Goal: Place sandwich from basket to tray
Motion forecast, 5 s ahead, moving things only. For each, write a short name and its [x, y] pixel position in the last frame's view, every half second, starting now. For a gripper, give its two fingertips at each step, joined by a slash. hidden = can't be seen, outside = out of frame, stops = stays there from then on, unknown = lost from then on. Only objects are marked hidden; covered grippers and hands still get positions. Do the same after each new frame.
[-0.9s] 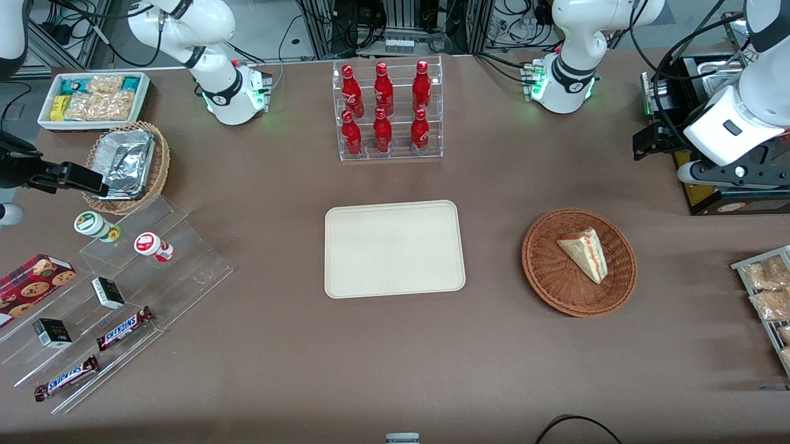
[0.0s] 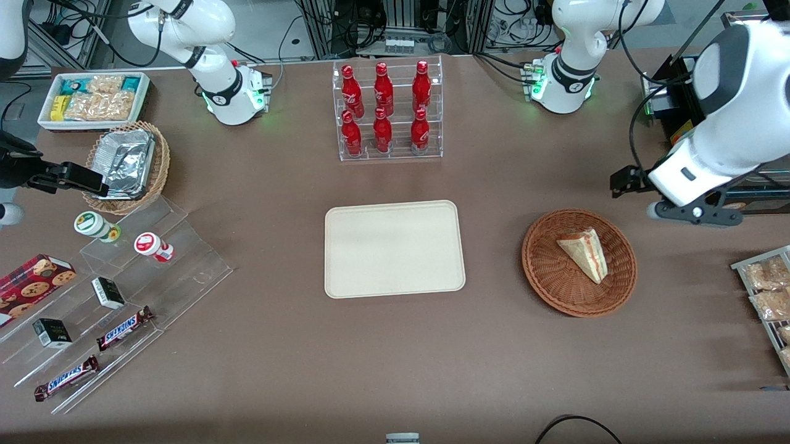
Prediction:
wrapped triangular sandwich: [585, 253] [585, 253] [585, 253] [585, 253] [585, 253] [585, 253] [564, 252] [538, 251] [512, 249] [455, 248] [409, 248]
gripper: [616, 194]/[662, 199] [590, 221]/[630, 225] [589, 227]/[627, 226] [587, 240]/[614, 223] [582, 246]/[607, 227] [574, 253]/[598, 235] [578, 246]/[588, 239] [576, 233]/[581, 230] [515, 228]/[521, 227] [449, 231]/[454, 230] [405, 231]/[411, 231]

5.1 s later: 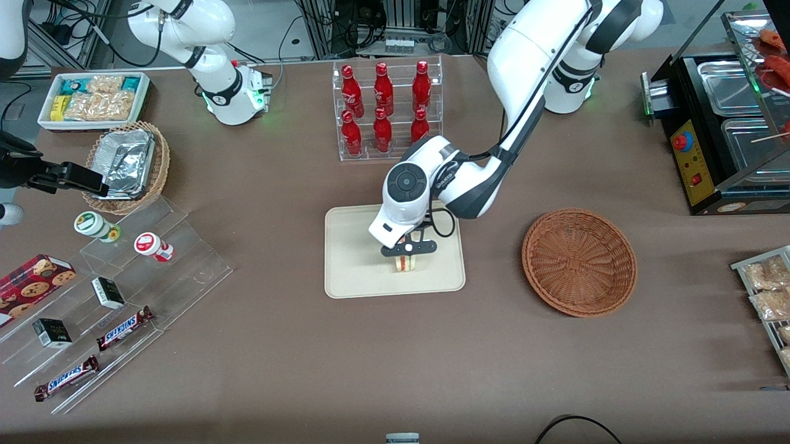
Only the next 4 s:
gripper: [402, 232]/[407, 231] [393, 234]/[399, 233] [384, 239]/[404, 235] [372, 240]/[406, 234] [398, 234]/[434, 229] [459, 246]/[497, 242] [518, 244]/[558, 243] [563, 225]/[607, 224] [601, 192]/[648, 193]

